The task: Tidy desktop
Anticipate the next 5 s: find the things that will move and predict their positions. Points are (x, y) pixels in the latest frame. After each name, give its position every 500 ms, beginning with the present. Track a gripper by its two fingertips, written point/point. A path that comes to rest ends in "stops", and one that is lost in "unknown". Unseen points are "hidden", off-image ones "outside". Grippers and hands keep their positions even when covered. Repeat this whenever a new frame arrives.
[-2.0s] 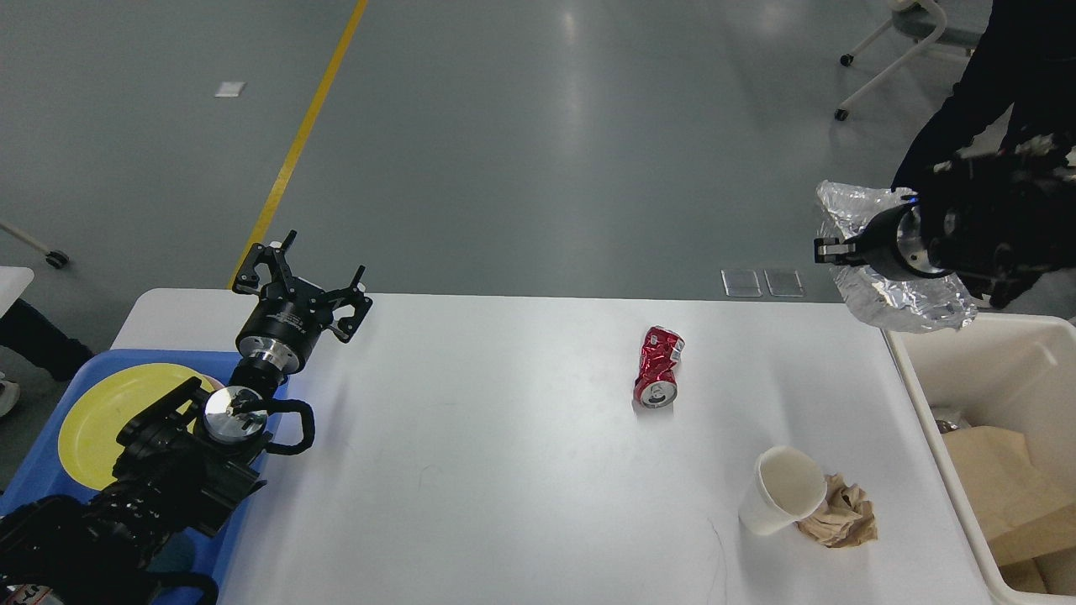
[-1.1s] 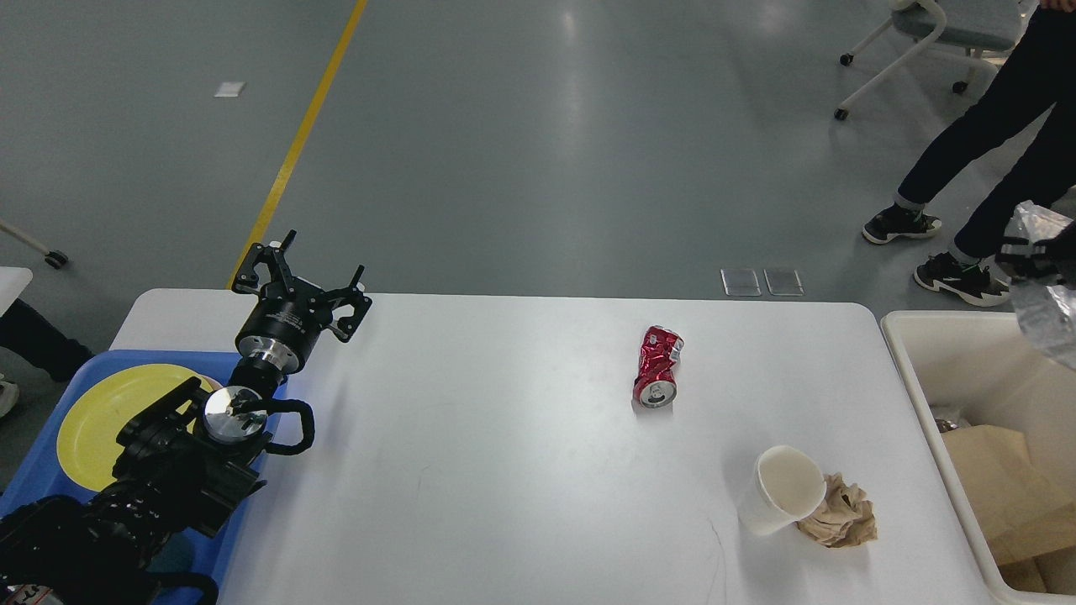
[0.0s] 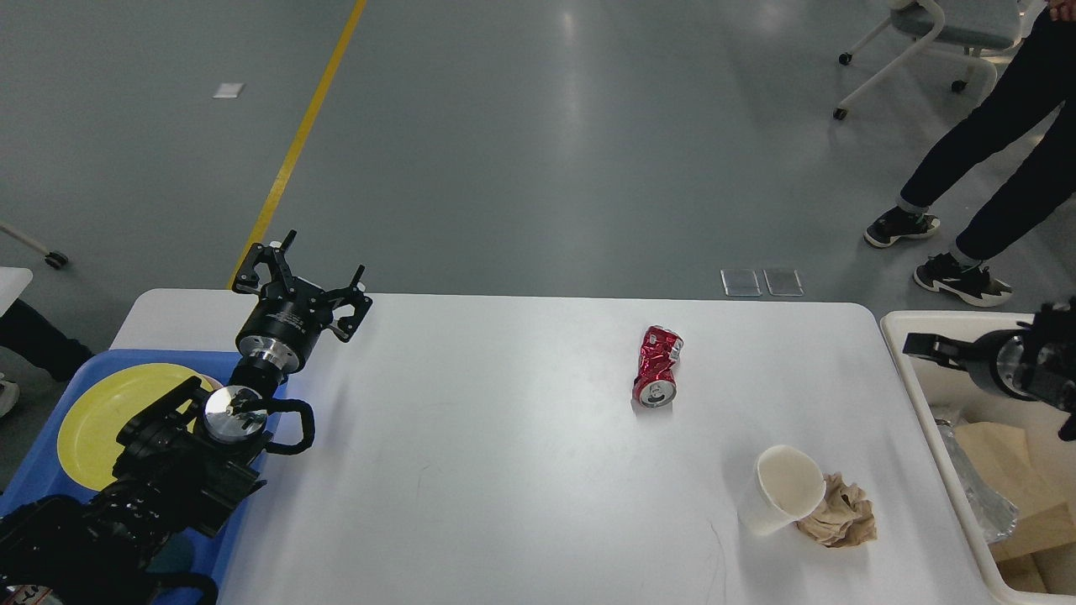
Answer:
white paper cup: (780, 491) (780, 491) (780, 491) (780, 491) (781, 491) (778, 485) (778, 437) (804, 317) (825, 276) (959, 276) hidden
crumpled brown paper ball: (837, 513) (837, 513) (837, 513) (837, 513) (837, 513) (834, 514) (830, 484) (832, 380) (849, 344) (981, 340) hidden
robot's right gripper: (884, 318)/(956, 329) (804, 328)/(886, 334) (818, 416)/(900, 422) (823, 487)/(902, 494) (803, 490)/(878, 498) (796, 480)/(796, 480) (796, 455)/(796, 455) (825, 319)/(825, 319) (831, 262)/(831, 262) (983, 282)/(983, 282) (1038, 399)/outside

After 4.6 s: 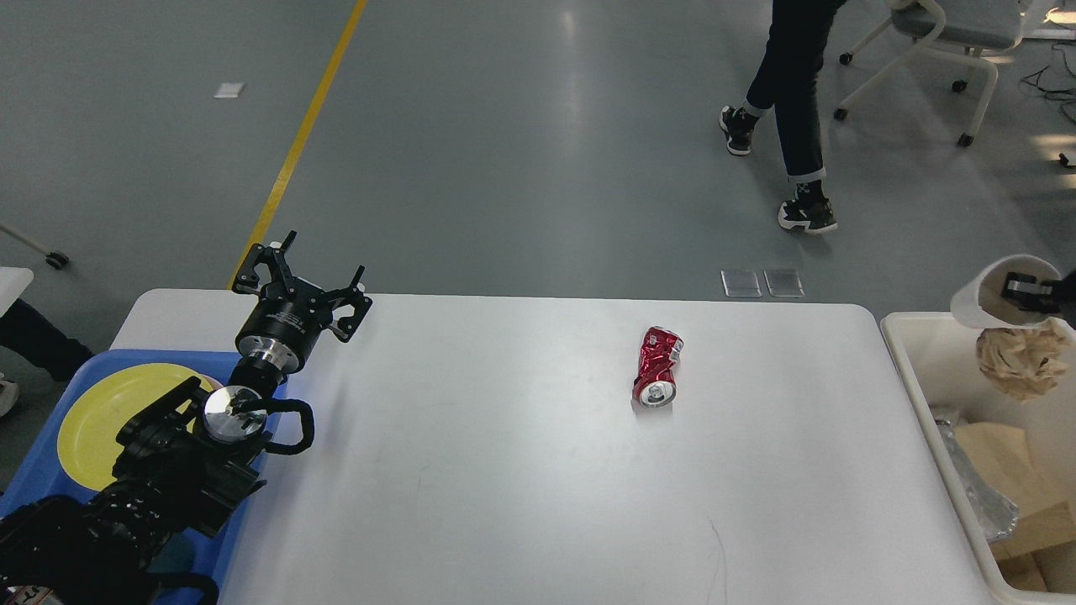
robot's right gripper: (1035, 307)/(1035, 307) (1038, 416)/outside (974, 350)/(1049, 375) (809, 239)/(882, 250) (739, 244)/(815, 247) (684, 339)/(745, 341) (651, 352)/(707, 361) (636, 363)/(690, 377) (637, 369)/(686, 381) (643, 377)/(680, 386) (643, 381)/(675, 389)

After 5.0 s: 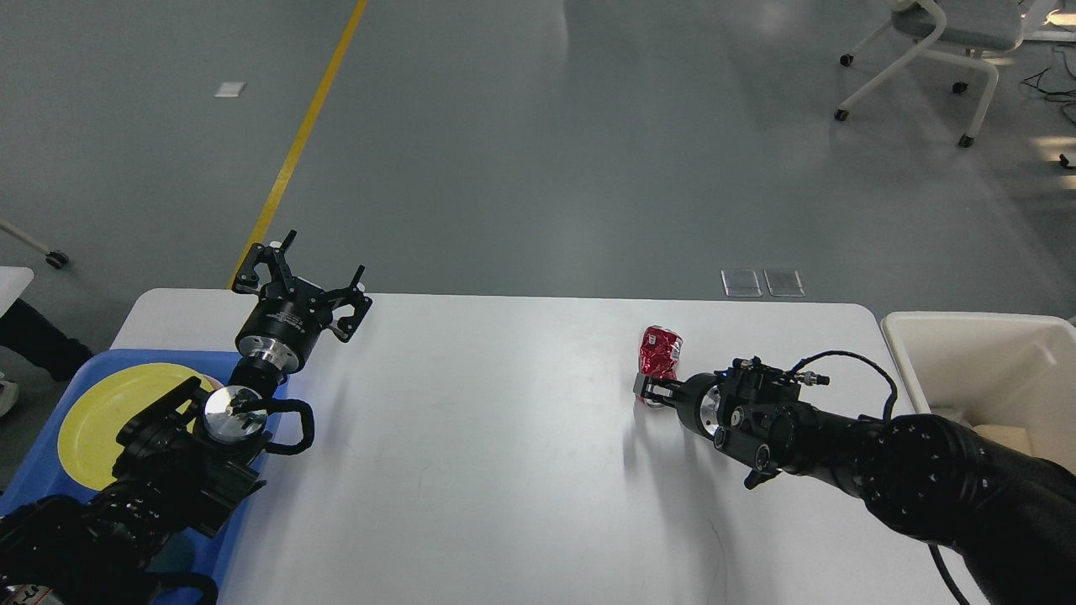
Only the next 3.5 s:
crushed red soda can: (657, 366) (682, 335) (711, 296) (817, 168) (995, 319) hidden hidden hidden
robot's right gripper: (643, 381)/(675, 389) (640, 376)/(672, 383) (702, 298)/(736, 309) (805, 157)/(842, 180) (1030, 333)/(1074, 365) (1045, 421)/outside (954, 208)/(946, 271) (895, 165)/(847, 216)

